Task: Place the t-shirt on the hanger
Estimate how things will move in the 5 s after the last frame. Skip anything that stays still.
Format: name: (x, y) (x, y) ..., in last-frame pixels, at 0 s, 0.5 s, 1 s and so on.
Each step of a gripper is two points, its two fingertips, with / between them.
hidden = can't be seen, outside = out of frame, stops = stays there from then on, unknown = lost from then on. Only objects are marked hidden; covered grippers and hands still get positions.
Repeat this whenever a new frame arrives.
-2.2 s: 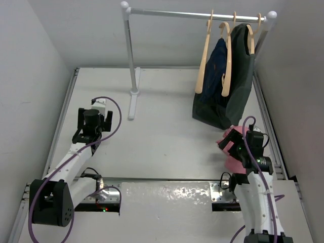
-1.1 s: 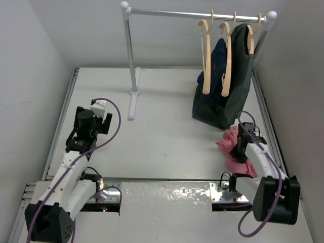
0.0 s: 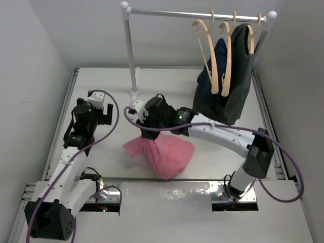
pink t-shirt: (163, 154) (161, 156) (157, 156) (156, 152) (155, 148) (155, 144) (160, 146) (168, 152) stops
beige clothes hanger: (209, 54) (209, 54) (210, 54) (209, 54) (209, 54) (209, 54) (209, 54) (208, 54) (208, 54) (206, 52) (202, 47)
robot's left gripper: (90, 107)/(109, 111) (108, 112)/(121, 124) (140, 118)/(146, 134) (150, 142)/(150, 142) (115, 104)/(115, 105) (120, 101)/(121, 102) (149, 116)/(157, 124) (115, 104)/(130, 112) (113, 113)/(129, 121) stops
robot's right gripper: (143, 136)/(143, 136) (190, 158)/(195, 152) (168, 149)/(181, 139) (170, 150)/(170, 150) (144, 131)/(144, 131) (167, 126)/(167, 126) (203, 154)/(212, 152) (173, 127)/(190, 113) (193, 49)/(216, 43) (201, 49)/(217, 45) (202, 55)/(205, 54)

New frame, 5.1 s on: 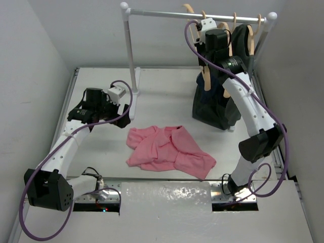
pink t-shirt: (168, 152) (168, 152) (168, 152) (160, 150) (147, 145) (142, 143) (142, 143) (142, 142) (143, 139) stops
beige clothes hanger: (200, 46) (204, 47) (199, 76) (196, 107) (198, 127) (197, 129) (198, 131) (196, 130) (186, 124) (179, 125) (175, 125)
robot's left gripper: (115, 113)/(130, 121) (117, 110)/(131, 118) (124, 112)/(135, 120) (151, 139)/(160, 149) (131, 133)/(134, 148) (139, 114)/(146, 122) (135, 126)/(138, 128) (139, 116)/(139, 116) (141, 108)/(141, 109) (143, 112)/(143, 112) (145, 109)/(146, 110)
robot's right gripper: (202, 55)/(204, 55) (208, 51)/(210, 50) (198, 66)/(200, 65) (205, 116)/(207, 115) (200, 130)/(202, 129) (200, 131)/(202, 130) (201, 133)/(203, 132) (198, 130)/(200, 129) (191, 127)/(192, 126) (185, 129)/(186, 127) (184, 126)/(185, 125)

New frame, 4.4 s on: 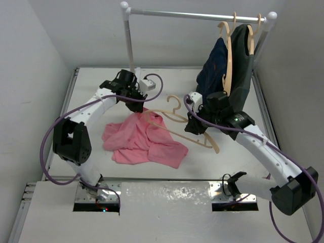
beige clothes hanger: (179, 126) (176, 125) (172, 124) (168, 131) (164, 140) (164, 138) (163, 137) (162, 137) (161, 136) stops
robot's left gripper: (142, 111)/(143, 112) (144, 111)/(144, 111) (154, 113)/(155, 113) (161, 111)/(162, 126) (131, 124)/(137, 135) (136, 124)/(145, 135) (138, 128)/(139, 128) (139, 117)/(140, 119) (141, 107)/(144, 125) (146, 118)/(147, 132) (148, 134)/(148, 136)
robot's right gripper: (185, 129)/(187, 127) (185, 126)/(186, 124) (179, 128)/(180, 126) (176, 134)/(177, 133) (172, 143)/(173, 142) (172, 142)/(172, 141) (171, 142)/(172, 140) (169, 139)/(170, 138) (169, 141)/(170, 140) stops

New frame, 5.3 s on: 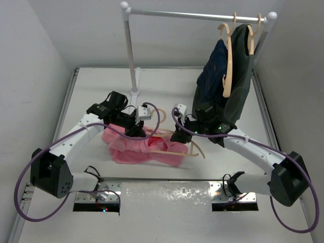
pink t-shirt: (142, 144) (141, 144) (142, 142) (141, 138) (139, 134) (138, 132) (140, 134) (141, 135) (142, 135) (143, 136) (145, 135)
beige clothes hanger: (158, 139) (157, 136) (153, 121) (148, 112) (143, 104) (140, 101) (142, 109) (144, 113) (144, 114) (146, 115) (147, 116)
robot's left gripper: (146, 134)/(146, 136) (146, 131)/(146, 134) (140, 117)/(141, 119) (126, 101)/(127, 102) (124, 98)/(126, 99) (125, 99)/(126, 100) (123, 101)/(124, 102) (123, 112)/(124, 113) stops
robot's right gripper: (170, 139)/(170, 138) (169, 135)/(170, 134) (164, 123)/(177, 112) (169, 104)/(178, 103) (151, 114)/(160, 116) (148, 109)/(156, 112) (159, 120)/(159, 120) (179, 117)/(179, 117) (184, 118)/(185, 118) (188, 120)/(188, 120) (190, 119)/(190, 119)

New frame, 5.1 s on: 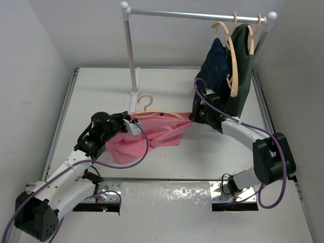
pink t-shirt: (145, 135) (143, 133) (147, 137) (150, 139) (152, 142) (154, 144) (160, 144) (154, 126) (151, 116) (149, 115) (147, 115)
beige clothes hanger: (147, 116) (146, 114) (152, 121) (157, 126) (158, 128) (158, 130) (168, 128) (167, 103) (160, 90) (157, 91) (154, 90)
robot's left gripper: (126, 111)/(126, 113) (128, 108)/(128, 110) (141, 117)/(141, 119) (142, 118)/(143, 119) (143, 118)/(143, 119) (140, 119)/(140, 121) (138, 109)/(145, 126) (134, 103)/(145, 114) (145, 106)/(159, 122) (140, 104)/(154, 120) (147, 113)/(149, 117)
robot's right gripper: (192, 117)/(192, 117) (179, 111)/(179, 111) (176, 121)/(176, 121) (172, 128)/(178, 120) (165, 128)/(168, 122) (164, 131)/(164, 130) (180, 131)/(180, 130) (174, 101)/(176, 101) (159, 89)/(160, 90) (154, 91)/(156, 92) (152, 94)/(153, 95)

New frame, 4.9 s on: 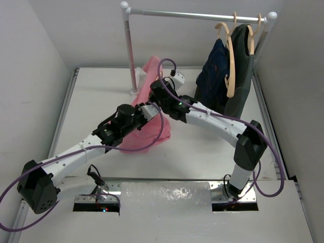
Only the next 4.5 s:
pink t-shirt: (147, 114) (145, 122) (142, 124) (139, 115) (132, 95) (130, 81) (132, 78) (137, 79) (139, 80) (139, 82)
beige clothes hanger: (154, 90) (151, 97) (150, 98) (146, 81) (136, 53) (134, 35) (134, 32) (138, 36) (142, 40) (142, 40)
robot's left gripper: (146, 112)/(149, 115) (145, 113)/(147, 116) (140, 111)/(142, 113) (135, 91)/(139, 93) (123, 70)/(127, 72) (122, 52)/(126, 53) (123, 47)/(127, 48) (122, 58)/(141, 66) (73, 83)/(99, 84) (74, 133)/(94, 136)
robot's right gripper: (152, 93)/(153, 94) (151, 95)/(159, 98) (159, 91)/(172, 95) (180, 97)/(196, 97) (183, 110)/(198, 110) (184, 112)/(199, 112) (187, 113)/(202, 113) (188, 116)/(204, 116) (186, 130)/(204, 127) (192, 135)/(210, 132)

